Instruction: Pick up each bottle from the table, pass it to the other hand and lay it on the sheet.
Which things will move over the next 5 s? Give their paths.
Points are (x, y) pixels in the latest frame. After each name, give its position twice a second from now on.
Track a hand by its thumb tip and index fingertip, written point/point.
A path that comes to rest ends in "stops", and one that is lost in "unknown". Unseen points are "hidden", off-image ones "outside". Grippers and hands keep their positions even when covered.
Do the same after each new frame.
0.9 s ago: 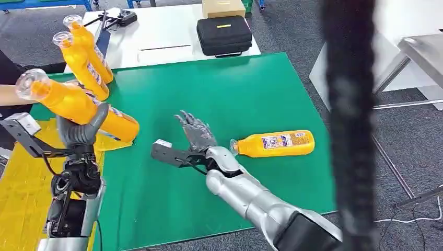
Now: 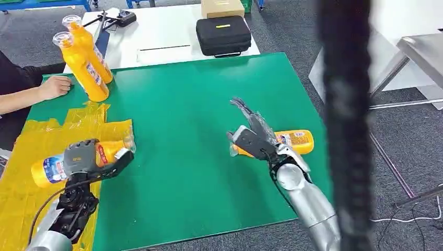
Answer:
orange plastic bottle: (81, 162) (75, 162) (84, 156) (91, 155) (80, 118) (66, 73) (59, 55) stops
orange plastic bottle: (274, 144) (274, 144) (274, 144) (274, 144) (274, 144) (273, 143) (268, 142) (261, 141) (254, 140) (249, 122) (229, 101)
left robot hand: (99, 163)/(93, 140) (94, 164)/(89, 135) (96, 157)/(93, 137) (108, 143)/(100, 121) (83, 132)/(77, 103) (47, 123)/(47, 84) (37, 117)/(43, 78) (44, 113)/(56, 79) (51, 109)/(69, 80) (62, 118)/(82, 93) (81, 126)/(96, 99)
right robot hand: (228, 134)/(230, 101) (253, 153)/(261, 110) (267, 148)/(276, 108) (283, 140)/(288, 106) (287, 144)/(291, 114) (288, 151)/(291, 124) (286, 155)/(287, 128) (280, 156)/(282, 130) (275, 158)/(277, 131) (264, 147)/(268, 119) (240, 132)/(247, 103)
human hand: (65, 78)/(72, 82) (66, 80)/(73, 85) (55, 87)/(64, 92) (67, 128)/(66, 139) (68, 112)/(68, 123) (66, 83)/(71, 92) (63, 71)/(69, 79) (58, 72)/(65, 78) (54, 73)/(60, 78) (51, 71)/(58, 76) (51, 71)/(57, 76)

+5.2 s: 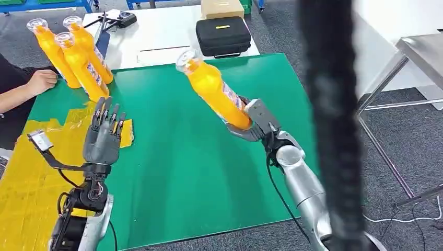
orange plastic bottle: (217, 94) (169, 95) (142, 98) (122, 107) (110, 121) (110, 125) (110, 126) (110, 125) (89, 118) (69, 115) (87, 135)
left robot hand: (90, 128)/(102, 98) (129, 119)/(121, 88) (138, 115)/(122, 89) (134, 115)/(114, 93) (124, 117)/(105, 99) (121, 120)/(108, 103) (119, 120)/(110, 105) (119, 117)/(110, 105) (104, 108)/(88, 98) (91, 109)/(71, 91) (107, 136)/(105, 110)
right robot hand: (228, 126)/(235, 97) (188, 127)/(193, 97) (167, 133)/(173, 102) (151, 146)/(158, 114) (140, 163)/(149, 130) (140, 165)/(149, 132) (141, 167)/(148, 133) (142, 165)/(149, 127) (154, 145)/(164, 109) (198, 115)/(200, 80) (235, 105)/(225, 64)

